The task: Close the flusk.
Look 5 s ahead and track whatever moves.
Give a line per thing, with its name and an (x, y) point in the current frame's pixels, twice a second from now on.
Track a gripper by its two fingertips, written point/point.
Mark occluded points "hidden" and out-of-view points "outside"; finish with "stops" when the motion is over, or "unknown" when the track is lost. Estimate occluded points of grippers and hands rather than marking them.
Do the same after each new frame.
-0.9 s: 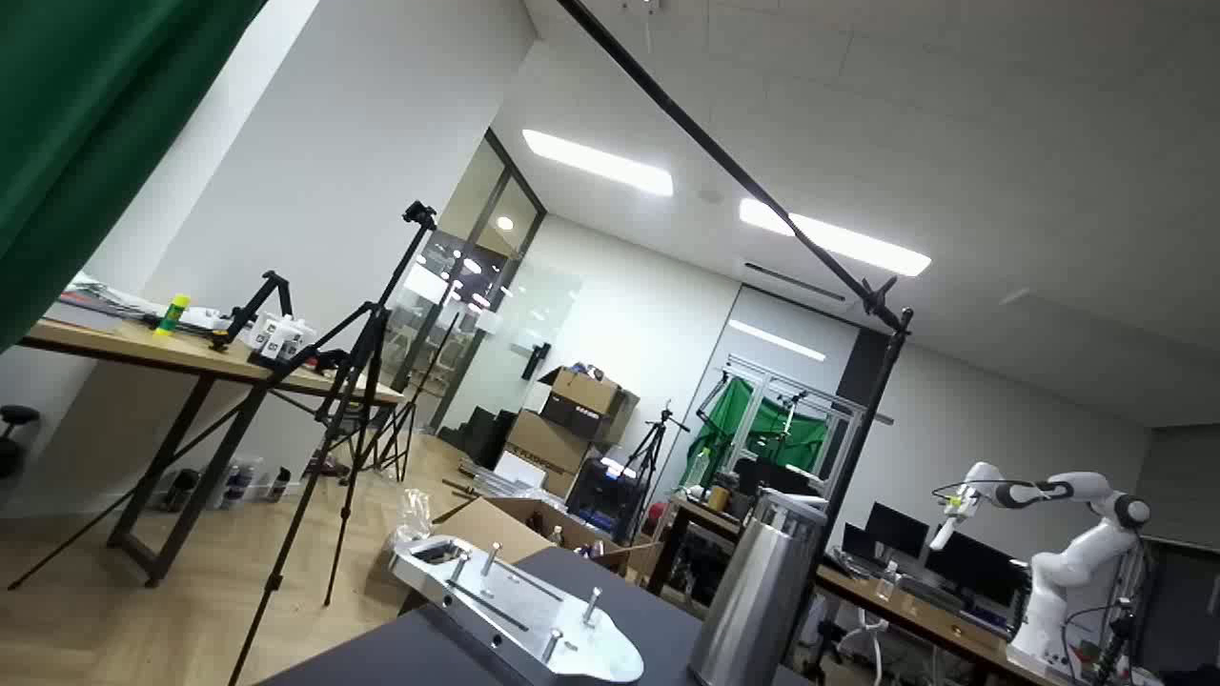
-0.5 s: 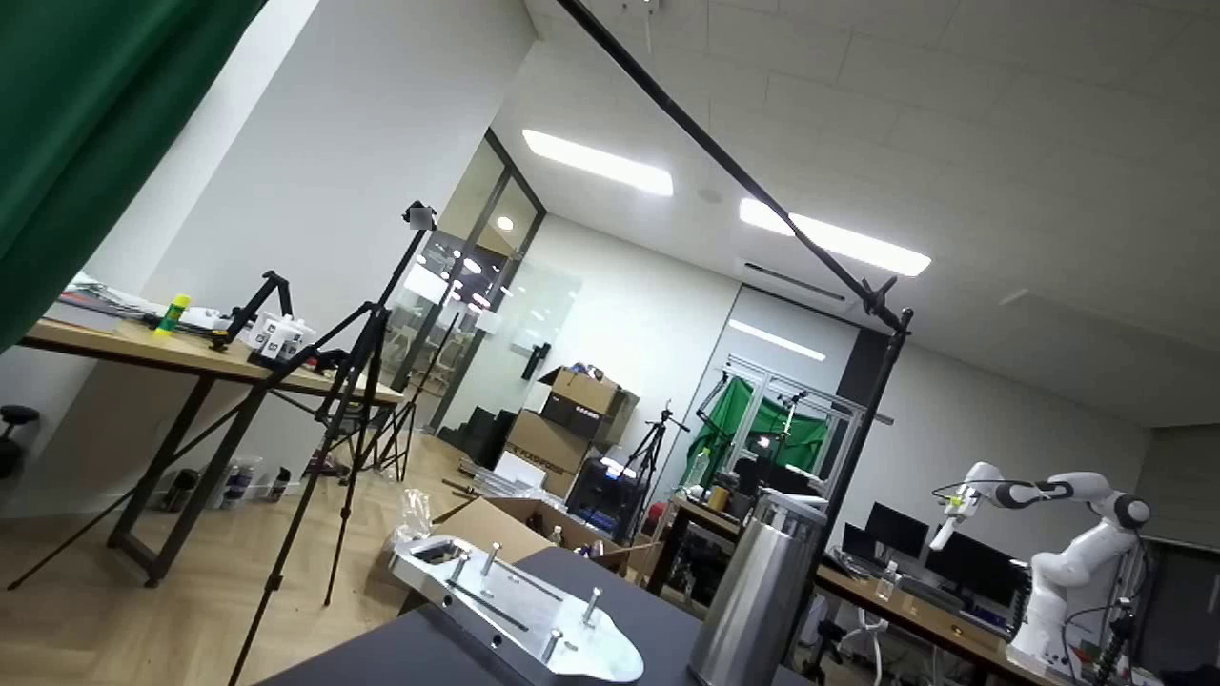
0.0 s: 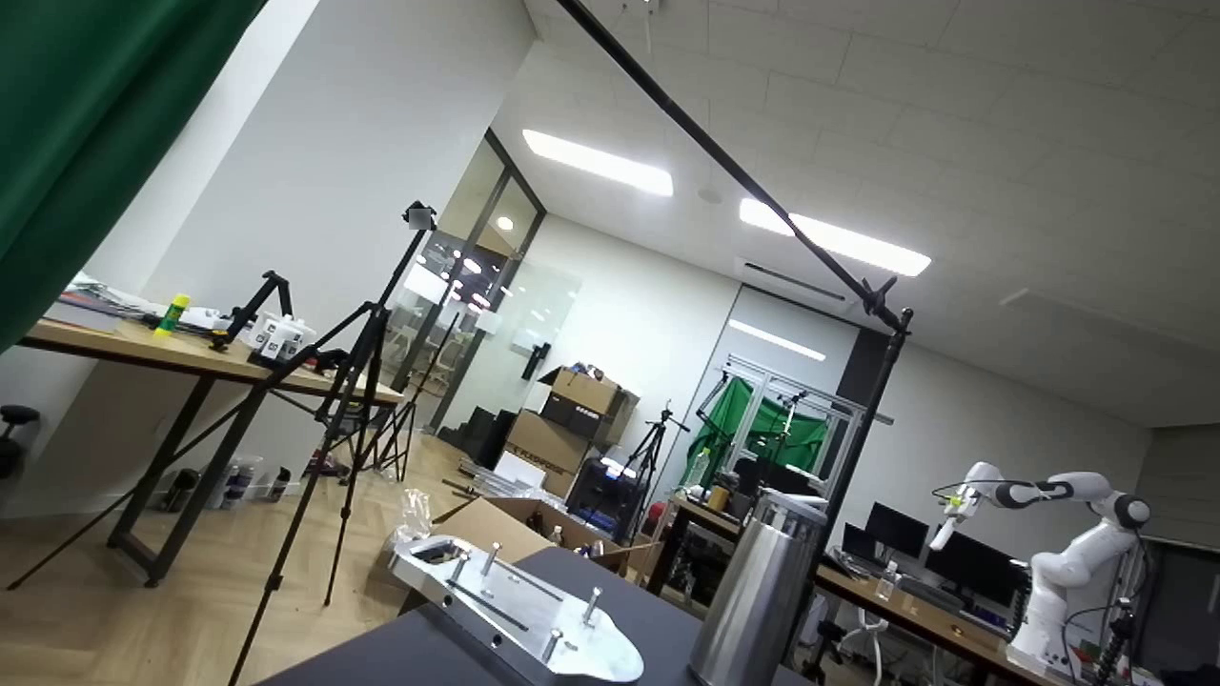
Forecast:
black robot gripper: outside outside (991, 497)/(1008, 505) (955, 486)/(969, 492) (918, 474)/(930, 480) (886, 480)/(897, 486) (855, 490)/(865, 494) (824, 499)/(833, 502) (822, 510)/(831, 514) (818, 505)/(828, 509) (828, 475)/(854, 490)

